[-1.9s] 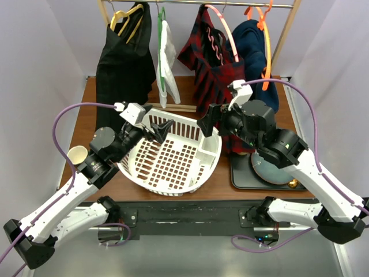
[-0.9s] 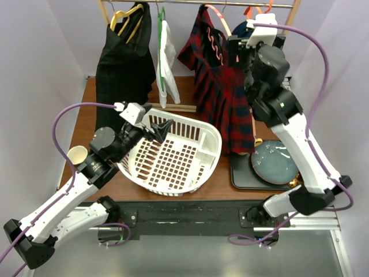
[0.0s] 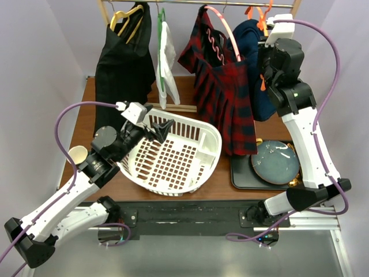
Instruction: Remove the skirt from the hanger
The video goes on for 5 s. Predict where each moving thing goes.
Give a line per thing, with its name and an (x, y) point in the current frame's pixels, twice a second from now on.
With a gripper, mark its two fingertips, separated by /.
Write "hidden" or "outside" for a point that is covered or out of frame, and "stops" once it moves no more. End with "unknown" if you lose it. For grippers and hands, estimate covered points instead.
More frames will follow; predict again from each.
blue denim skirt: (253, 70) (253, 69) (255, 68) (258, 72) (269, 84) (274, 71) (225, 75) (184, 100) (179, 106) (175, 112) (169, 108)
orange hanger: (260, 44) (260, 43) (261, 42) (267, 45) (289, 54) (309, 43) (261, 36) (202, 54) (205, 63) (207, 72) (213, 70)
robot's left gripper: (153, 105)/(173, 118) (153, 105)/(173, 119) (154, 106)/(174, 119) (154, 106)/(174, 119) (155, 106)/(174, 119) (158, 108)/(176, 122) (154, 90)/(172, 109) (155, 104)/(167, 124) (167, 115)/(169, 118) (152, 127)/(153, 129) (133, 128)/(134, 130)
robot's right gripper: (264, 50)/(270, 50) (265, 47)/(267, 47) (270, 40)/(272, 40) (278, 49)/(280, 49) (294, 69)/(296, 69) (336, 54)/(338, 54) (275, 43)/(277, 42) (246, 75)/(246, 74) (241, 82)/(241, 81) (248, 81)/(249, 81) (262, 80)/(263, 80)

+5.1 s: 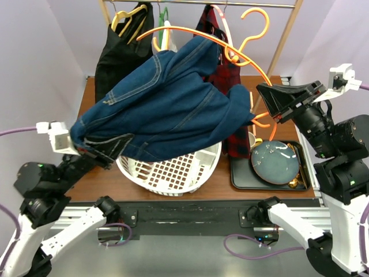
blue denim skirt: (168, 107) (156, 116) (83, 155) (149, 146) (164, 152) (172, 156) (178, 154) stops
orange hanger: (213, 69) (263, 45) (270, 47) (273, 50) (268, 52) (270, 51) (292, 50) (314, 64) (300, 74) (271, 57) (265, 44)
robot's left gripper: (129, 128)/(130, 129) (84, 128)/(85, 130) (98, 112)/(100, 114) (134, 91)/(136, 93) (152, 116)/(153, 116) (156, 133)/(170, 140) (146, 122)/(164, 133) (138, 126)/(158, 135) (135, 125)/(156, 133) (136, 126)/(157, 135) (140, 126)/(160, 137)
robot's right gripper: (262, 80)/(263, 80) (282, 72)/(283, 72) (291, 71)/(292, 71) (294, 74)/(296, 74) (287, 77)/(289, 77) (289, 76)/(290, 76) (308, 73)/(310, 73) (329, 87)/(331, 87) (318, 87)/(321, 87) (285, 66)/(287, 66) (282, 47)/(284, 47)

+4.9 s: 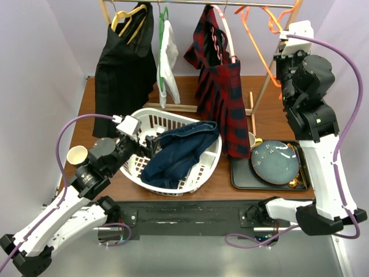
orange hanger: (269, 45) (255, 40) (256, 42) (257, 43) (253, 43) (257, 43) (259, 44) (259, 44) stops
robot's right gripper: (287, 51)/(289, 51) (270, 43)/(272, 42) (262, 60)/(284, 56) (256, 61)/(276, 57) (224, 44)/(240, 43) (223, 48)/(238, 46) (228, 46)/(229, 46) (227, 45)/(229, 45) (227, 41)/(229, 40) (229, 38)/(231, 38) (233, 41)/(235, 40)

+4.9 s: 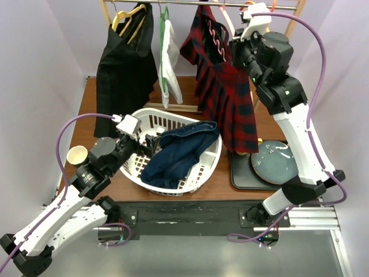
red plaid skirt: (222, 81) (228, 90) (235, 98) (238, 101) (235, 97) (227, 80) (223, 74) (221, 71) (219, 75) (213, 80) (206, 87)
pink wavy hanger: (224, 36) (226, 43) (233, 49) (243, 51) (243, 45) (240, 29) (240, 26) (241, 23) (247, 22) (251, 28) (268, 41)
robot's left gripper: (139, 125)/(160, 135) (139, 125)/(159, 135) (141, 123)/(161, 133) (160, 94)/(175, 111) (171, 96)/(186, 112) (190, 97)/(203, 116) (222, 114)/(240, 135) (243, 131)/(243, 131) (221, 133)/(221, 133) (200, 145)/(200, 145) (171, 145)/(171, 145)
robot's right gripper: (232, 40)/(234, 39) (234, 45)/(236, 45) (246, 48)/(248, 47) (261, 57)/(263, 57) (263, 55)/(265, 55) (259, 43)/(260, 43) (251, 32)/(252, 32) (257, 32)/(257, 33) (263, 31)/(264, 31) (260, 36)/(261, 37) (291, 43)/(292, 43)

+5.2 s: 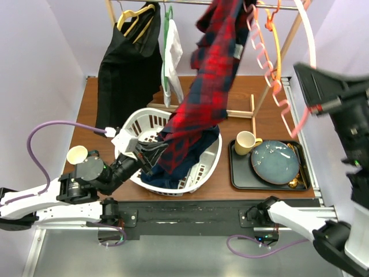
orange hanger: (270, 46) (265, 46) stops
red plaid skirt: (205, 89) (189, 113) (161, 139) (172, 149) (175, 151) (175, 152) (175, 155) stops
pink wavy hanger: (280, 49) (259, 96) (245, 123) (242, 128) (234, 133) (239, 118) (264, 96) (257, 85) (244, 78) (236, 65) (233, 50)
green hanger: (167, 47) (168, 47) (158, 43) (159, 42) stops
white cloth: (172, 64) (173, 64) (162, 64) (165, 64) (167, 62) stops
robot's left gripper: (168, 143)/(168, 143) (158, 119)/(158, 119) (136, 104)/(136, 104) (171, 120)/(171, 120) (167, 138)/(167, 138) (157, 140)/(174, 145) (177, 101)/(196, 109) (179, 142)/(184, 145) (176, 158)/(180, 159) (181, 135)/(198, 141) (166, 127)/(186, 139)
robot's right gripper: (299, 60)/(300, 60) (279, 112)/(280, 110) (263, 143)/(263, 141) (245, 125)/(247, 124) (242, 138)/(243, 137) (257, 130)/(258, 128) (284, 116)/(285, 114) (269, 93)/(271, 93) (241, 77)/(243, 78) (233, 61)/(235, 61) (235, 45)/(236, 45)

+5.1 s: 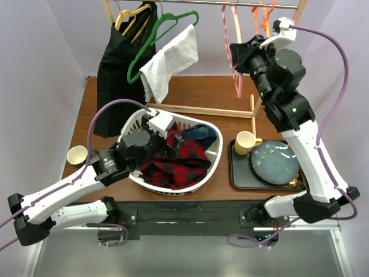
pink wavy hanger: (233, 47) (227, 44) (223, 45) (227, 47) stops
green hanger: (161, 43) (161, 43) (162, 43) (160, 43) (161, 43) (161, 43) (163, 41) (164, 37) (161, 39) (157, 52) (156, 77)
white cloth: (167, 62) (167, 62) (168, 62) (166, 62) (167, 62) (166, 62) (170, 59) (172, 54) (170, 57) (168, 70) (169, 96)
robot's left gripper: (162, 127)/(182, 139) (150, 129)/(170, 142) (148, 129)/(169, 140) (144, 68)/(169, 77) (134, 40)/(154, 46) (143, 48)/(156, 53) (152, 50)/(153, 51) (151, 46)/(152, 47) (149, 45)/(150, 45) (143, 61)/(143, 61) (138, 88)/(139, 88)
robot's right gripper: (233, 43)/(235, 44) (223, 46)/(231, 48) (230, 73)/(253, 73) (224, 113)/(240, 102) (227, 122)/(240, 106) (228, 124)/(241, 108) (228, 124)/(241, 108) (228, 124)/(241, 108) (227, 124)/(240, 108) (216, 118)/(229, 107) (184, 126)/(196, 115)

